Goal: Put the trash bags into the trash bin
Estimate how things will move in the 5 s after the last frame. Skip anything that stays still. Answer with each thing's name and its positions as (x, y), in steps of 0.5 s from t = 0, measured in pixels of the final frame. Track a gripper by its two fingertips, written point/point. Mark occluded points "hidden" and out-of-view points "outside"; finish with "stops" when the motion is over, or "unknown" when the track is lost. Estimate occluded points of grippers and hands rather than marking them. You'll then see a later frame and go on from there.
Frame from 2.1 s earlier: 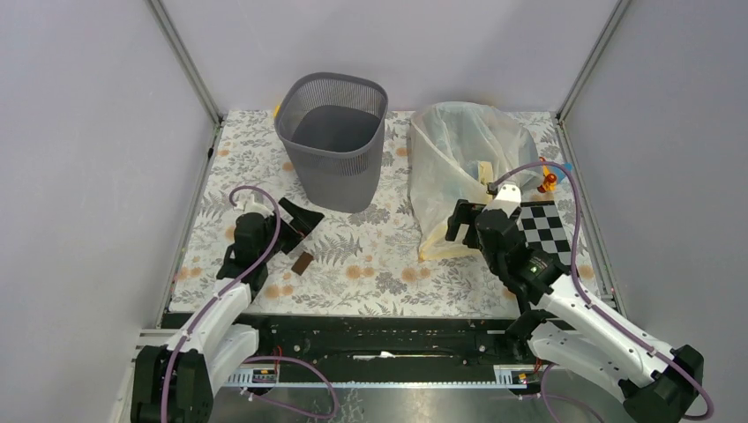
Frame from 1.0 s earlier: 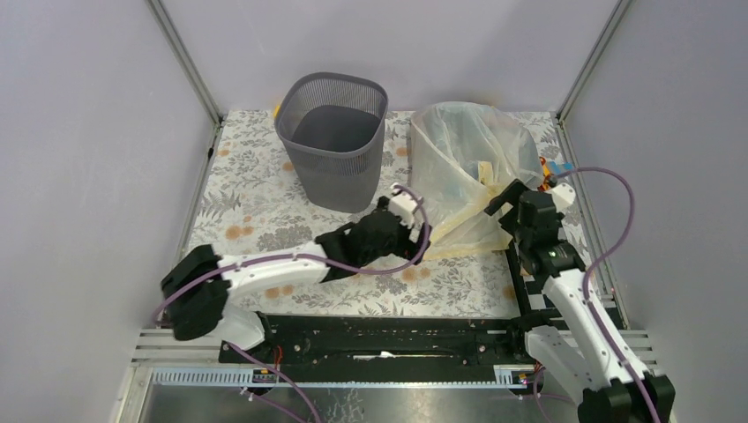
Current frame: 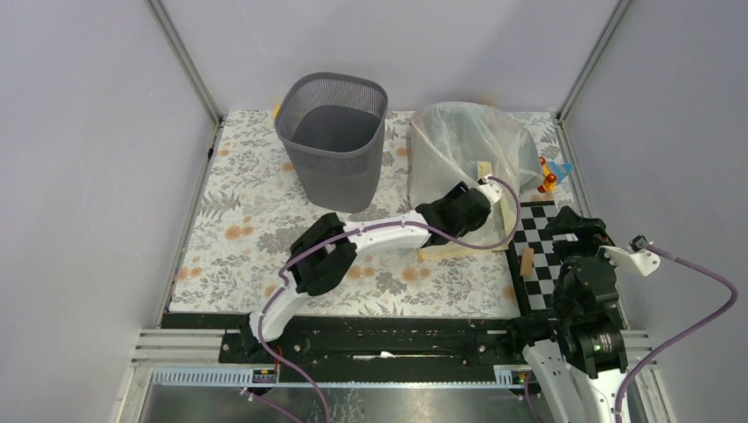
blue plastic trash bag: (470, 175) (468, 178) (465, 182) (463, 185) (460, 187) (460, 187) (462, 187) (469, 184) (481, 183) (465, 202) (427, 229)
clear yellowish plastic bag: (467, 175) (470, 172) (472, 171) (472, 174) (471, 177) (469, 180) (467, 182) (465, 184) (462, 187) (463, 192) (465, 194)
robot's left gripper: (449, 203)/(461, 215) (430, 186)/(430, 186) (425, 181)/(425, 181) (424, 187)/(424, 187) (424, 194)/(424, 194) (425, 201)/(425, 201) (424, 209)/(424, 209) (424, 214)/(424, 214) (449, 234)/(449, 234) (437, 237)/(447, 241) (382, 224)/(409, 234)
robot's right gripper: (567, 206)/(585, 230) (501, 218)/(517, 228) (462, 217)/(471, 221) (443, 195)/(443, 195) (469, 177)/(481, 183) (463, 178)/(484, 193) (480, 193)/(480, 193) (477, 172)/(477, 172) (497, 157)/(497, 157) (489, 161)/(489, 161) (421, 204)/(421, 204)

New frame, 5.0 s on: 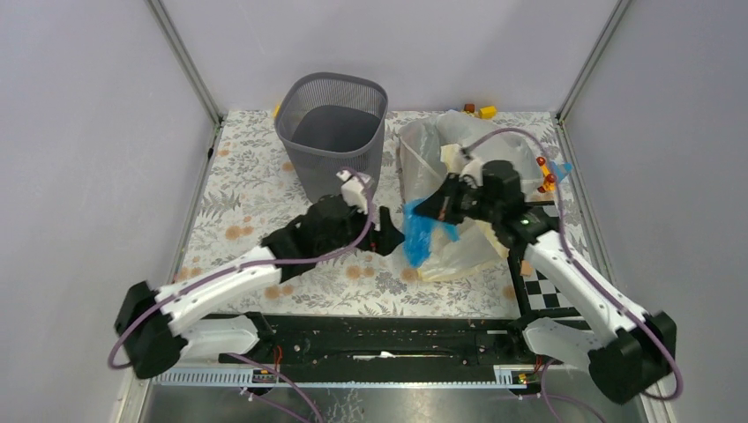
blue plastic trash bag: (424, 231) (393, 266) (390, 264) (390, 263) (390, 261) (392, 258) (393, 253) (392, 254) (395, 255) (396, 248) (394, 234)
clear yellowish plastic bag: (465, 194) (465, 196) (465, 196) (461, 180) (457, 156) stops
robot's left gripper: (376, 226)/(404, 236) (354, 236)/(384, 244) (350, 253)/(379, 260) (355, 256)/(379, 261) (371, 258)/(373, 258) (374, 259)/(374, 259) (377, 250)/(377, 250) (377, 254)/(377, 254) (380, 253)/(380, 253) (377, 247)/(377, 247) (337, 245)/(341, 244)
robot's right gripper: (415, 209)/(415, 209) (401, 208)/(422, 210) (460, 192)/(494, 199) (463, 175)/(492, 185) (455, 146)/(485, 152) (426, 209)/(451, 200) (418, 217)/(444, 217) (414, 214)/(438, 218) (422, 217)/(430, 215) (426, 217)/(426, 217) (455, 203)/(455, 203)

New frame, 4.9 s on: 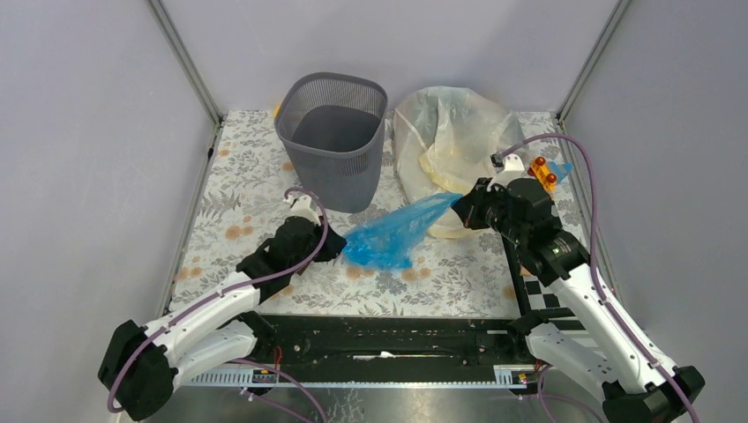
blue plastic trash bag: (394, 235) (399, 227) (409, 220) (413, 215) (407, 205) (403, 205) (397, 219) (392, 236) (389, 242) (392, 234) (412, 198)
robot's left gripper: (341, 240)/(345, 240) (320, 242)/(326, 241) (318, 226)/(343, 222) (388, 245)/(416, 260) (396, 221)/(429, 227) (382, 228)/(382, 228) (381, 227)/(381, 227) (379, 251)/(379, 251) (378, 254)/(378, 254) (373, 250)/(373, 250) (374, 239)/(384, 242)
robot's right gripper: (453, 203)/(453, 203) (463, 202)/(463, 202) (453, 180)/(453, 180) (433, 175)/(433, 175) (423, 174)/(423, 174) (433, 170)/(436, 171) (416, 196)/(441, 189) (407, 231)/(426, 225) (400, 239)/(413, 235) (413, 217)/(413, 217) (431, 168)/(431, 168)

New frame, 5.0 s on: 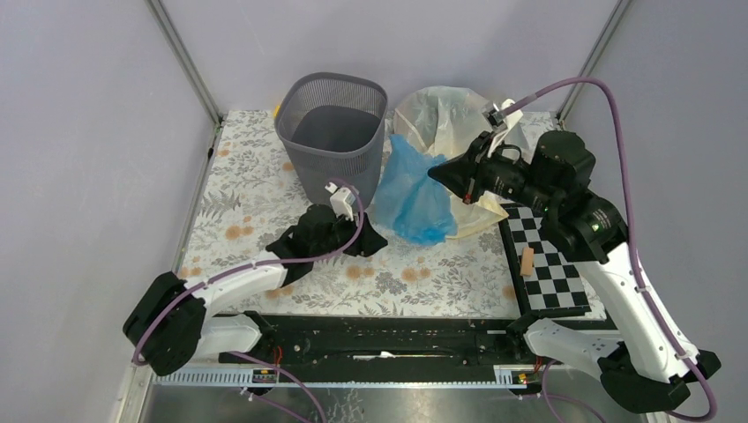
blue plastic trash bag: (414, 195) (445, 204) (444, 222) (445, 227) (443, 232) (434, 253) (411, 264) (404, 266) (400, 247) (394, 168) (407, 180)
robot's left gripper: (374, 237)/(387, 240) (348, 225)/(373, 227) (376, 225)/(399, 228) (403, 209)/(417, 217) (419, 217)/(419, 217) (390, 225)/(390, 225) (362, 221)/(362, 221) (357, 221)/(357, 221) (359, 210)/(359, 210) (341, 135)/(341, 135) (370, 286)/(370, 286)
robot's right gripper: (428, 170)/(428, 170) (415, 248)/(415, 248) (421, 278)/(421, 278) (419, 277)/(419, 277) (418, 277)/(426, 270) (456, 226)/(482, 223) (432, 260)/(455, 254) (419, 278)/(427, 274) (424, 247)/(424, 247) (452, 129)/(452, 129) (445, 275)/(445, 275)

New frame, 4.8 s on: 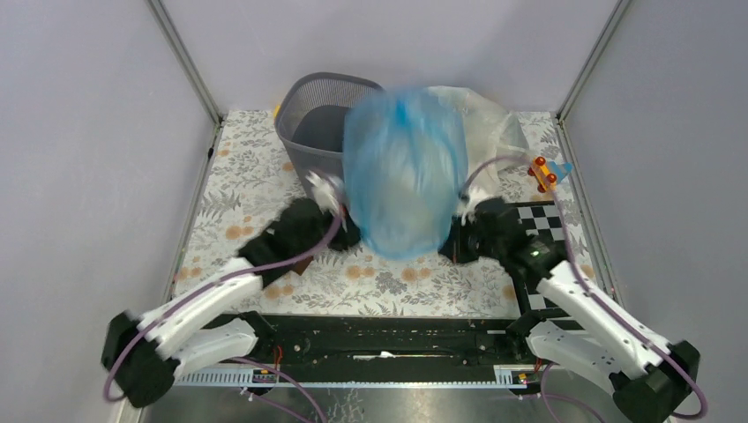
blue plastic trash bag: (404, 173) (413, 195) (401, 209) (389, 242) (396, 216) (367, 132) (343, 83) (347, 78) (347, 81) (351, 85) (355, 89)
robot's left gripper: (369, 235)/(369, 235) (386, 226)/(386, 226) (376, 222)/(376, 222) (375, 244)/(375, 244) (354, 153)/(354, 153) (287, 52)/(287, 52) (263, 1)/(263, 1) (280, 2)/(280, 2) (274, 1)/(274, 1) (279, 4)/(279, 4) (281, 2)/(281, 2)
robot's right gripper: (439, 250)/(439, 250) (453, 203)/(453, 203) (432, 208)/(432, 208) (439, 238)/(439, 238) (435, 156)/(435, 156) (423, 37)/(423, 37) (378, 11)/(378, 11) outside outside (407, 24)/(438, 19) (426, 132)/(453, 120)

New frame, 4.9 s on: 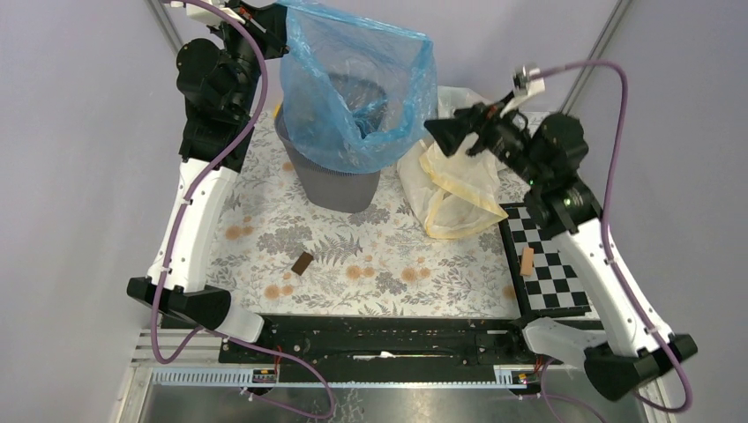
blue plastic trash bag: (355, 89) (356, 92) (344, 78) (338, 75) (335, 76) (338, 76) (338, 76) (336, 79) (332, 82) (332, 93) (332, 98)
robot's left gripper: (281, 2)/(281, 2) (281, 2)/(281, 2) outside (281, 6)/(281, 6) (285, 17)/(285, 17) (285, 22)/(285, 22) (280, 18)/(280, 18) (283, 35)/(283, 35) (269, 38)/(269, 38) (267, 55)/(267, 55) (267, 61)/(267, 61)
robot's right gripper: (426, 120)/(454, 110) (385, 191)/(406, 173) (354, 116)/(373, 108) (353, 108)/(375, 101) (365, 109)/(399, 91) (379, 129)/(379, 129) (333, 137)/(333, 137) (347, 120)/(348, 119) (362, 101)/(392, 93) (362, 99)/(392, 115) (376, 104)/(401, 115)

